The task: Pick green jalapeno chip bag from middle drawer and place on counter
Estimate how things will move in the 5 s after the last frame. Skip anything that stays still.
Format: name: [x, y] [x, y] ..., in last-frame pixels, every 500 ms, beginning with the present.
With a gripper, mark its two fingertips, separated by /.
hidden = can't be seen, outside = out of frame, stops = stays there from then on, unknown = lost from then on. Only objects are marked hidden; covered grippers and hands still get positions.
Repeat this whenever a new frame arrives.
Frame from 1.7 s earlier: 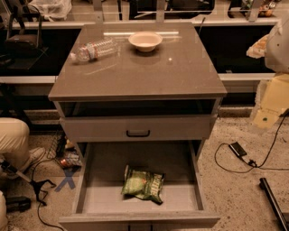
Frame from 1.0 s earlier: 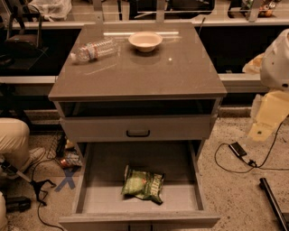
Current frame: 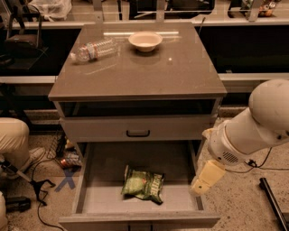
robot gripper with yellow fingers: [193, 193]/[203, 134] [190, 195]/[200, 136] [178, 198]/[189, 141] [164, 200]/[175, 146] [156, 200]/[166, 150] [148, 200]/[157, 153] [147, 199]/[156, 155] [148, 198]/[159, 156] [148, 198]/[159, 158] [147, 199]/[158, 161] [147, 199]/[157, 163]

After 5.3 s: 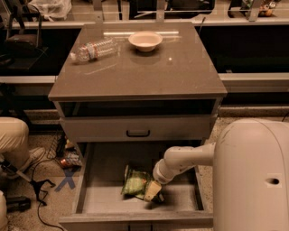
green jalapeno chip bag: [143, 185] [143, 185] [144, 185] [146, 182] [146, 175] [148, 168] [152, 162] [167, 137] [173, 124] [173, 108] [169, 75]
robot gripper with yellow fingers: [147, 199]/[156, 164] [150, 194]/[155, 174] [152, 191]/[155, 178] [155, 185]/[158, 174] [158, 178]/[159, 165] [160, 171]/[161, 158] [164, 166]/[165, 153] [181, 143]/[183, 128] [187, 129]/[191, 115] [186, 115]/[190, 100] [183, 83]/[188, 67]

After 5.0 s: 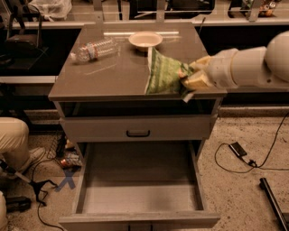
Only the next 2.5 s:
green jalapeno chip bag: [169, 75] [160, 55] [149, 47] [147, 47] [151, 61] [151, 61]
robot gripper with yellow fingers: [183, 83]/[188, 67] [173, 64]/[179, 49] [163, 55]/[170, 41] [160, 54]/[167, 41] [159, 61]/[172, 35] [168, 65]/[187, 31]

